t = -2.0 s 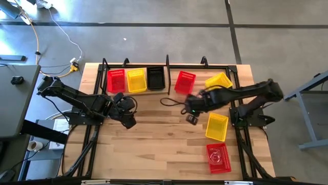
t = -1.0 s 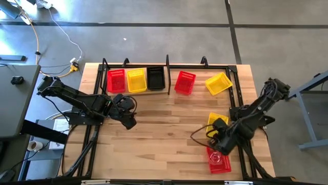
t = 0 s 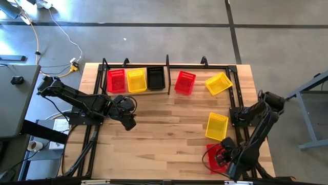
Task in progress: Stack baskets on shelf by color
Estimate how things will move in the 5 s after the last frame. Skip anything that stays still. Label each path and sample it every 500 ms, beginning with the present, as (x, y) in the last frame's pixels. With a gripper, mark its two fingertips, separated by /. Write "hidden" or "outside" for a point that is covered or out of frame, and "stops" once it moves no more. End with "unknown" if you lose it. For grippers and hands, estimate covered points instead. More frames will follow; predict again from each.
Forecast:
red plastic basket: (219, 158) (218, 158) (211, 157) (191, 141) (170, 123) (160, 105) (155, 90) (152, 83) (151, 81) stops
robot's left gripper: (134, 110)/(136, 115) (134, 110)/(136, 115) (134, 110)/(136, 115) (136, 111)/(139, 116) (140, 113)/(142, 118) (141, 112)/(142, 118) (141, 103)/(142, 109) (144, 98)/(145, 103) (150, 95)/(151, 100) (151, 91)/(152, 96) (151, 90)/(152, 93)
robot's right gripper: (225, 154)/(228, 152) (225, 157)/(227, 156) (220, 155)/(220, 155) (199, 137)/(199, 137) (178, 119)/(178, 119) (166, 100)/(166, 100) (162, 86)/(162, 86) (160, 77)/(160, 77) (159, 77)/(159, 77) (159, 78)/(159, 78) (157, 81)/(157, 81)

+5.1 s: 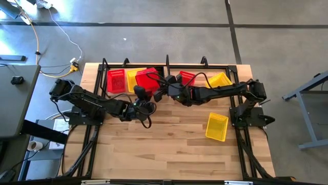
red plastic basket: (148, 81) (147, 82) (145, 82) (133, 80) (122, 79) (117, 79) (114, 80) (115, 80) (116, 80) (115, 76) (113, 74)
robot's left gripper: (152, 91)/(152, 93) (152, 94)/(153, 94) (148, 95)/(148, 95) (136, 94)/(136, 94) (125, 92)/(125, 92) (118, 91)/(118, 91) (117, 92)/(117, 92) (118, 93)/(118, 93) (119, 91)/(119, 91) (120, 87)/(120, 87) (114, 85)/(114, 85)
robot's right gripper: (157, 81)/(157, 81) (156, 83)/(157, 82) (154, 84)/(158, 80) (159, 87)/(162, 81) (166, 89)/(169, 83) (166, 91)/(169, 85) (166, 91)/(169, 85) (166, 92)/(168, 85) (166, 92)/(169, 86) (168, 93)/(170, 87) (168, 94)/(171, 87)

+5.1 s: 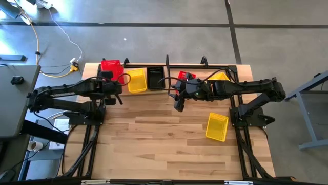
red plastic basket: (112, 73) (114, 75) (116, 76) (116, 78) stops
robot's left gripper: (115, 85)/(115, 85) (117, 86)/(117, 86) (120, 87)/(120, 87) (119, 88)/(119, 88) (119, 87)/(119, 87) (120, 86)/(120, 86) (120, 86)/(120, 87) (120, 84)/(121, 88) (122, 87)/(123, 91) (123, 87)/(124, 91) (130, 92)/(131, 96)
robot's right gripper: (168, 94)/(171, 87) (168, 95)/(170, 89) (168, 95)/(170, 89) (168, 95)/(170, 89) (168, 98)/(170, 92) (168, 100)/(170, 93) (168, 100)/(170, 93) (168, 100)/(170, 93) (168, 100)/(170, 93) (168, 100)/(170, 93) (176, 103)/(179, 97)

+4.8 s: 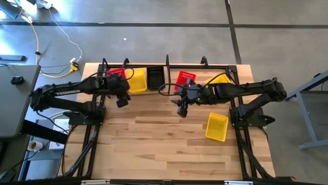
yellow plastic basket: (218, 84) (218, 84) (218, 84) (218, 84) (218, 84) (218, 84) (218, 84) (218, 84) (218, 83) (217, 84) (209, 86)
robot's left gripper: (126, 89)/(127, 93) (135, 97)/(135, 101) (142, 94)/(142, 98) (145, 91)/(146, 95) (143, 81)/(145, 85) (141, 80)/(144, 83) (141, 78)/(143, 82) stops
robot's right gripper: (171, 101)/(173, 94) (186, 104)/(190, 99) (206, 89)/(211, 86) (206, 90)/(212, 88) (207, 83)/(213, 81) (210, 90)/(215, 87) (209, 91)/(214, 89) (210, 90)/(213, 89) (210, 89)/(212, 88) (211, 89)/(211, 89) (206, 87)/(206, 87)

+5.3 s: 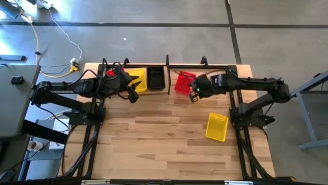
yellow plastic basket: (204, 88) (184, 103) (166, 104) (159, 108) (155, 113) (157, 117) (157, 119) stops
robot's left gripper: (139, 77)/(142, 81) (138, 83)/(140, 87) (135, 87)/(138, 89) (135, 89)/(138, 90) (135, 91)/(138, 92) (135, 91)/(138, 92) (135, 92)/(138, 94) (135, 92)/(137, 94) (134, 92)/(136, 96) stops
robot's right gripper: (198, 93)/(198, 93) (185, 109)/(185, 109) (174, 114)/(174, 114) (170, 111)/(170, 111) (168, 116)/(168, 116) (168, 123)/(168, 123) (169, 126)/(167, 123) (166, 121)/(166, 118) (161, 115)/(162, 112) stops

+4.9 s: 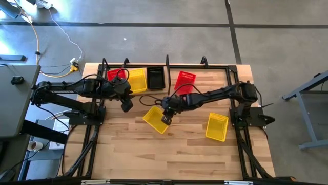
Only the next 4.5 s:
yellow plastic basket: (158, 120) (158, 120) (153, 112) (148, 104) (145, 96) (141, 88) (138, 82) (137, 82) stops
robot's left gripper: (133, 93)/(134, 96) (133, 94)/(135, 97) (133, 95)/(135, 99) (134, 101)/(135, 104) (138, 100)/(138, 104) (140, 100)/(141, 105) (142, 98)/(143, 102) (141, 100)/(141, 100) (136, 98)/(136, 98) (135, 95)/(135, 95)
robot's right gripper: (163, 113)/(164, 110) (163, 115)/(165, 113) (164, 115)/(164, 115) (160, 107)/(160, 107) (154, 89)/(154, 89) (151, 84)/(151, 84) (149, 87)/(149, 87) (147, 87)/(148, 87) (146, 85)/(151, 83) (152, 75)/(156, 72)

